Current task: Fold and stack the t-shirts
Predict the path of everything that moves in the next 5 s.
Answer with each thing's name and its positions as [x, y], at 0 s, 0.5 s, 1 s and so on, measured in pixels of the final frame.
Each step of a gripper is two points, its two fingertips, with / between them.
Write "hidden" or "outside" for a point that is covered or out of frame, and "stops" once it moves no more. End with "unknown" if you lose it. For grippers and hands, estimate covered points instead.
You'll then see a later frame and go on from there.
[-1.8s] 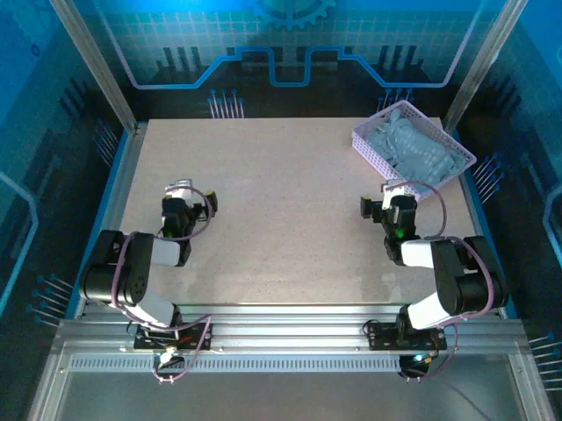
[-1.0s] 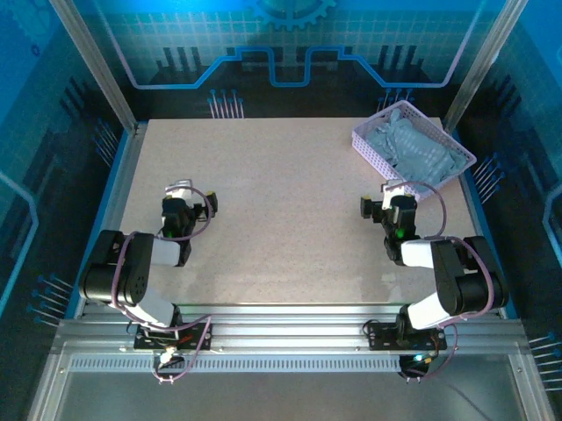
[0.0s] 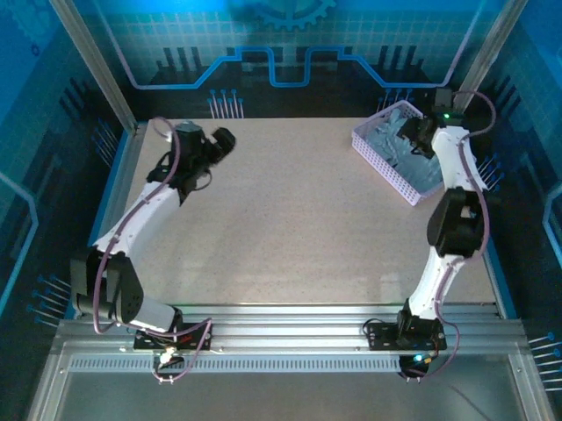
light blue t-shirt: [414, 153] [414, 153] [412, 143] [381, 110] [324, 172] [307, 187] [307, 186] [315, 175] [294, 189] [288, 193] [288, 193]
robot's left gripper: [205, 158]/[227, 138] [253, 172]/[270, 160] [254, 168]/[268, 158] [241, 172]/[257, 161] [194, 178]/[212, 165] [222, 240]/[238, 229] [249, 251]/[254, 249] [234, 201]/[234, 200] [190, 239]/[190, 239] [195, 240]/[195, 240] [196, 236]/[196, 236]
robot's right gripper: [405, 136]/[422, 148] [395, 168]/[406, 175] [409, 139]/[409, 140] [385, 41]/[386, 41] [228, 154]/[235, 153] [289, 168]/[304, 169] [353, 181]/[367, 186] [383, 181]/[397, 190] [358, 194]/[372, 201] [348, 213]/[360, 219] [350, 211]/[359, 215]

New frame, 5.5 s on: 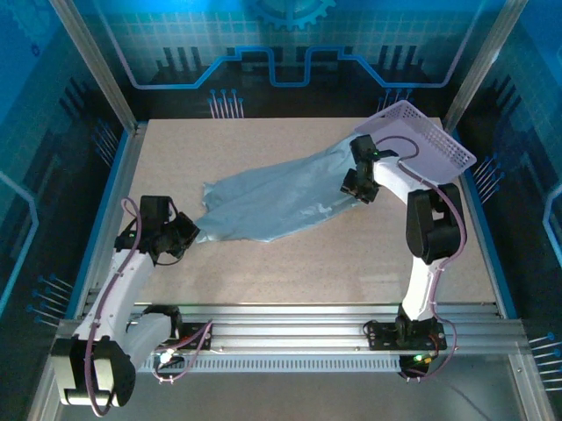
light blue t-shirt: [288, 193] [288, 193] [288, 193] [293, 206] [295, 211] [294, 209] [294, 209] [294, 207] [292, 198] [291, 172] [259, 171]
robot's left gripper: [196, 232]/[196, 232] [197, 230]/[197, 230] [196, 226]/[196, 226] [191, 227]/[191, 226] [191, 220]/[191, 220] [193, 218]/[193, 217] [193, 217]/[193, 217] [194, 216]/[194, 216] [193, 196]/[193, 196] [167, 143]/[168, 142] [100, 106]/[100, 106]
robot's right gripper: [347, 192]/[358, 198] [346, 199]/[356, 204] [355, 195]/[356, 195] [370, 221]/[371, 221] [341, 186]/[349, 187] [365, 204]/[381, 210] [360, 214]/[372, 219] [366, 218]/[371, 221] [369, 180]/[369, 180] [390, 134]/[390, 134] [424, 124]/[425, 124]

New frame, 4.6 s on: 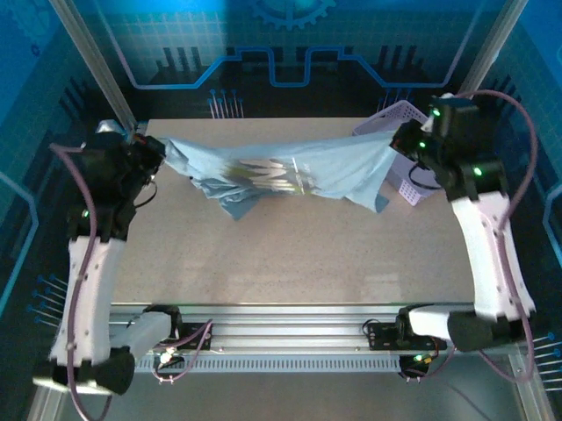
light blue t-shirt: [286, 169] [249, 171] [250, 111] [239, 114] [245, 180] [255, 191] [264, 187] [264, 197] [264, 200] [267, 205] [267, 205]
robot's left gripper: [157, 142]/[157, 142] [111, 92]/[112, 91] [122, 45]/[122, 44] [101, 112]/[101, 112] [188, 264]/[189, 264] [191, 263]/[191, 262] [179, 244]/[179, 244] [189, 270]/[189, 269] [192, 273]/[192, 272] [185, 276]/[189, 262] [196, 238]/[198, 234]
robot's right gripper: [400, 133]/[400, 134] [413, 117]/[413, 117] [377, 63]/[377, 63] [392, 68]/[392, 68] [352, 207]/[352, 207] [372, 218]/[372, 218] [387, 211]/[388, 211] [381, 216]/[382, 216] [383, 224]/[383, 224] [382, 224]/[394, 229] [340, 213]/[348, 215]

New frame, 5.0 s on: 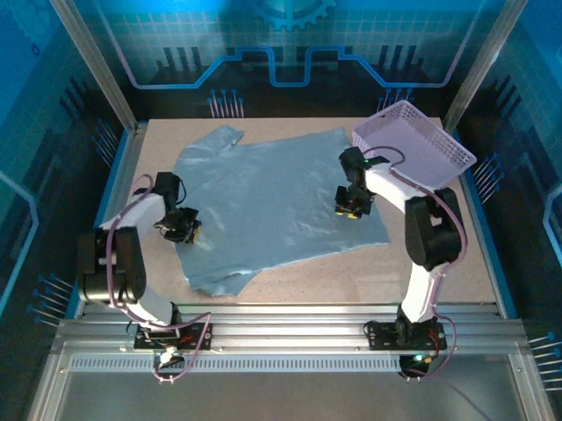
light blue t-shirt: [267, 205] [264, 195] [261, 184] [259, 179] [259, 179] [259, 180] [258, 182] [257, 184] [259, 209] [265, 205] [270, 201]
robot's left gripper: [195, 238]/[197, 233] [193, 210]/[195, 206] [179, 195]/[186, 184] [173, 262]/[180, 250] [172, 252]/[179, 242] [178, 245]/[179, 244] [176, 245]/[176, 245] [174, 248]/[174, 248] [172, 285]/[173, 284] [176, 280]/[176, 280] [179, 224]/[179, 224]
robot's right gripper: [341, 213]/[349, 215] [326, 204]/[334, 207] [319, 187]/[331, 192] [326, 198]/[339, 205] [331, 208]/[344, 215] [353, 213]/[365, 220] [361, 222]/[371, 229] [362, 224]/[362, 224] [374, 255]/[374, 255] [382, 272]/[382, 272] [377, 251]/[378, 252]

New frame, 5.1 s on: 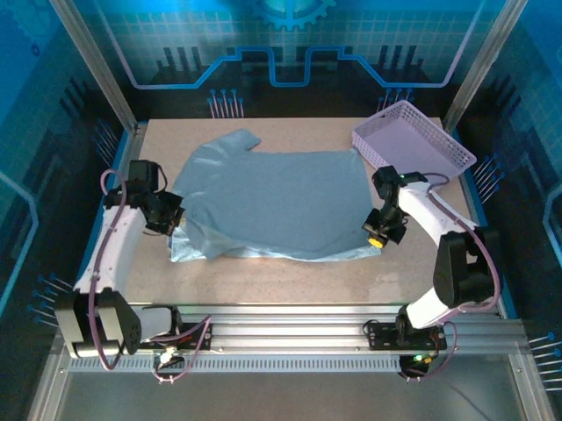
robot's left gripper: [180, 217]/[181, 217] [178, 206]/[178, 206] [178, 196]/[178, 196] [182, 190]/[182, 189] [184, 188]/[186, 186] [185, 202]/[191, 195] [210, 232]/[212, 230] [210, 227]/[212, 225] [210, 227]/[213, 224] [208, 223]/[213, 214] [210, 226]/[215, 218]
robot's right gripper: [375, 244]/[376, 244] [371, 226]/[371, 226] [370, 217]/[371, 217] [369, 208]/[369, 209] [367, 202]/[368, 202] [364, 194]/[376, 202] [354, 207]/[365, 216] [352, 192]/[361, 199] [355, 191]/[360, 195] [364, 186]/[370, 191] [353, 196]/[361, 201]

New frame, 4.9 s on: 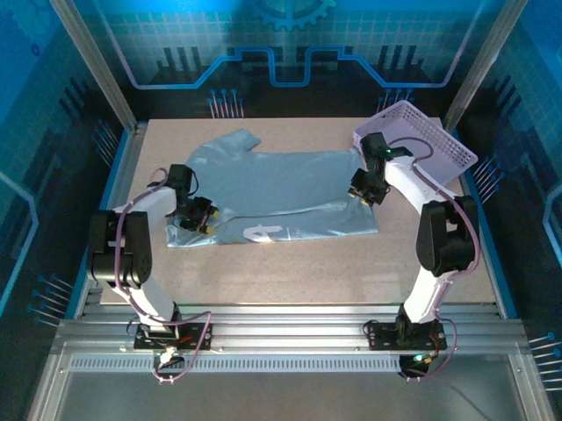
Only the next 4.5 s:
robot's left gripper: [211, 228]/[215, 218] [211, 222]/[213, 219] [207, 228]/[212, 218] [211, 227]/[216, 220] [213, 220]/[213, 220] [229, 178]/[229, 178] [233, 186]/[243, 179] [181, 239]/[185, 232] [177, 251]/[184, 239] [179, 237]/[179, 236]
robot's right gripper: [354, 195]/[362, 200] [350, 196]/[358, 201] [338, 194]/[347, 200] [334, 192]/[344, 199] [335, 193]/[344, 200] [335, 190]/[344, 197] [334, 192]/[343, 199] [343, 213]/[352, 219] [366, 227]/[377, 237] [368, 226]/[375, 235]

